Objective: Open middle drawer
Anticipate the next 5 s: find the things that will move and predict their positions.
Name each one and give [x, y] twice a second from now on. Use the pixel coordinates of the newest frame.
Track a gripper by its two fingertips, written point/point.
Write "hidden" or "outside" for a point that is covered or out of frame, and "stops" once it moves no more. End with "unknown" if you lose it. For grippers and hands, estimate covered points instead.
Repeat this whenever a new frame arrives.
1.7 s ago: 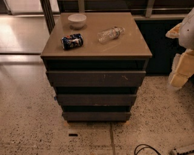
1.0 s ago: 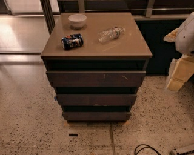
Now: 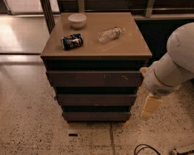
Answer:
robot gripper: [140, 70]/[143, 119] [137, 74]/[140, 121] [135, 77]/[136, 123] [125, 83]/[128, 125] [123, 87]/[125, 128] [122, 91]/[124, 130] [117, 98]/[119, 136] [113, 102]/[113, 137] [112, 100]/[112, 132] [112, 98]/[111, 128] [112, 94]/[110, 123]

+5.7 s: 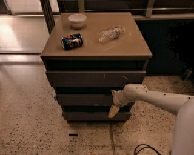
dark gray drawer: [96, 99] [96, 99] [96, 99] [96, 100] [96, 101] [96, 101] [96, 102] [96, 106] [96, 108] stops
robot gripper: [112, 90]/[109, 117] [110, 91]/[108, 117] [108, 92]/[106, 117] [108, 94]/[107, 118] [109, 96]/[108, 119] [108, 96]/[108, 120] [108, 97]/[108, 122] [108, 102]/[110, 127] [108, 104]/[110, 129] [108, 105]/[111, 131] [109, 108]/[113, 134]

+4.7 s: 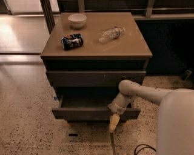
dark gray drawer: [96, 108] [96, 109] [96, 110] [96, 110] [96, 110] [96, 111] [96, 112] [96, 114] [96, 114] [96, 115] [96, 117]
robot gripper: [108, 106]/[111, 132] [110, 109]/[114, 134] [111, 111]/[116, 137] [108, 110]/[113, 136] [105, 110]/[111, 137] [107, 112]/[112, 138] [106, 113]/[112, 139] [108, 116]/[114, 142] [108, 116]/[114, 142] [107, 119]/[115, 145] [107, 123]/[116, 149]

